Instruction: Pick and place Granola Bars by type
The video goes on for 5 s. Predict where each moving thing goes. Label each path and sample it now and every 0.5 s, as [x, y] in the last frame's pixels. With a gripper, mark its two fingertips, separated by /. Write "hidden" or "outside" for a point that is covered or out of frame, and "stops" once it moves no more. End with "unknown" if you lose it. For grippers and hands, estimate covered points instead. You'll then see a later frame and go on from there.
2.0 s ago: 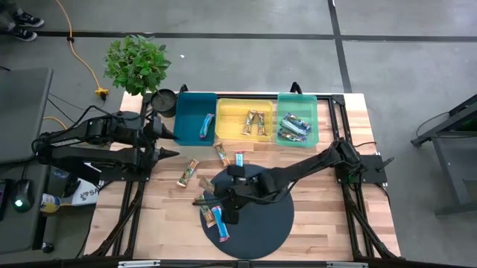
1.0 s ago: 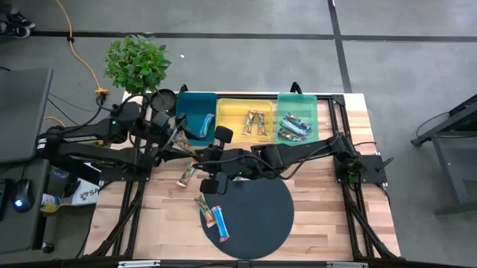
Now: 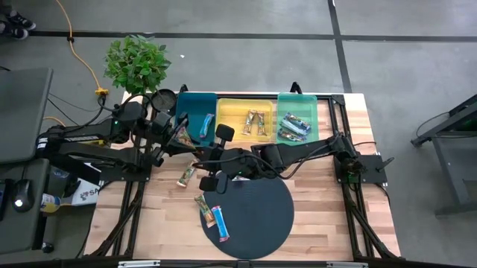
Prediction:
blue granola bar: [188, 141] [190, 141] [193, 137] [189, 121] [187, 110] [191, 107] [194, 120] [196, 129] stops
robot's left gripper: [199, 144]/[195, 150] [199, 145]/[196, 149] [201, 142]/[199, 147] [195, 117]/[196, 121] [191, 102]/[194, 106] [197, 99]/[200, 101] [196, 121]/[198, 123] [196, 126]/[199, 128] [196, 126]/[202, 130] [197, 121]/[204, 126] [192, 135]/[197, 140]
robot's right gripper: [194, 151]/[195, 148] [195, 151]/[195, 148] [205, 148]/[209, 139] [235, 153]/[241, 144] [246, 161]/[253, 152] [246, 161]/[253, 152] stops

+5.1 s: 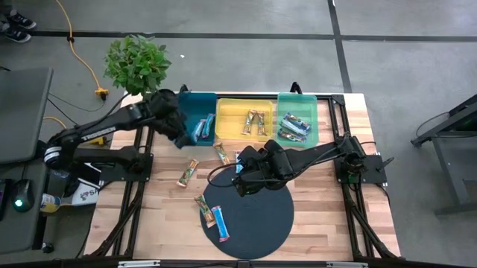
robot's left gripper: [191, 139]/[195, 145] [180, 154]/[187, 160] [179, 160]/[187, 168] [180, 168]/[188, 174] [182, 166]/[190, 172] [183, 162]/[191, 168] [188, 167]/[197, 173] [186, 167]/[194, 172] [185, 168]/[194, 174] stops
robot's right gripper: [247, 164]/[254, 156] [247, 164]/[254, 156] [254, 167]/[262, 159] [271, 156]/[279, 147] [280, 154]/[285, 147] [300, 136]/[301, 132] [300, 132]/[303, 127] [296, 144]/[298, 137] [296, 144]/[299, 137] [297, 146]/[299, 141] [298, 145]/[299, 144]

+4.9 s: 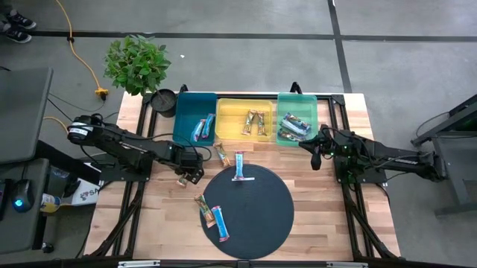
gold granola bar: [188, 173] [188, 173] [188, 173] [188, 173] [202, 166] [226, 141] [235, 106] [240, 92] [242, 92] [243, 107] [242, 118]
robot's left gripper: [186, 171]/[194, 177] [188, 171]/[196, 177] [189, 170]/[197, 176] [189, 170]/[194, 174] [199, 167]/[203, 170] [227, 146]/[230, 152] [238, 101]/[241, 105] [237, 76]/[241, 79] [239, 87]/[244, 88] [241, 108]/[246, 109] [239, 117]/[244, 118]

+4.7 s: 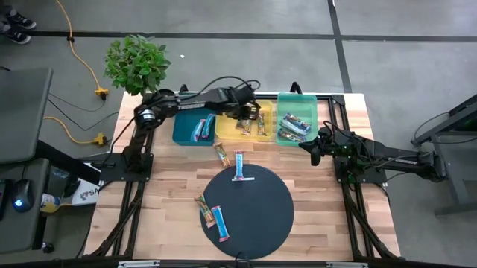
robot's left gripper: [240, 113]/[245, 114] [239, 118]/[244, 118] [248, 111]/[253, 112] [233, 108]/[238, 112] [212, 140]/[216, 145] [192, 164]/[199, 165] [192, 201]/[199, 200] [197, 206]/[203, 205] [205, 205]/[210, 204] [201, 208]/[207, 207] [198, 210]/[209, 208]

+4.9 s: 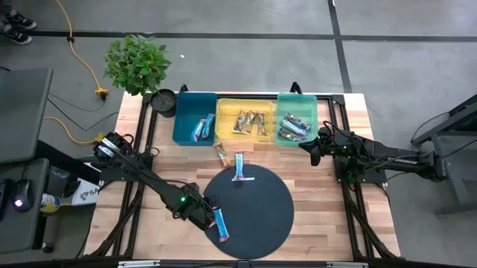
gold granola bar: [205, 211] [205, 211] [205, 211] [206, 211] [207, 211] [208, 209] [209, 208] hidden hidden hidden [241, 111]
robot's left gripper: [199, 209]/[209, 207] [199, 203]/[212, 199] [200, 207]/[212, 203] [201, 208]/[211, 205] [204, 207]/[209, 206] [203, 206]/[208, 205] [212, 191]/[216, 191] [213, 188]/[215, 187] [218, 177]/[219, 177] [240, 130]/[241, 130] [237, 114]/[238, 114]

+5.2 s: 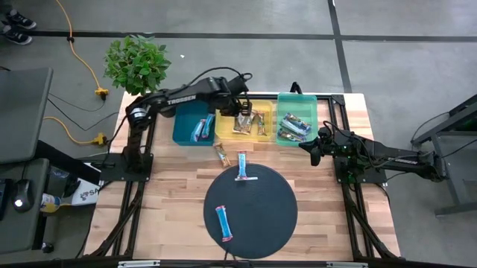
gold granola bar: [241, 111] [240, 115] [235, 118] [230, 119] stops
robot's left gripper: [235, 115]/[236, 115] [235, 117]/[237, 117] [234, 115]/[240, 116] [234, 105]/[240, 107] [218, 135]/[226, 136] [224, 154]/[231, 153] [226, 181]/[232, 180] [218, 217]/[224, 216] [217, 223]/[224, 221] [218, 220]/[225, 218] [220, 219]/[227, 218]

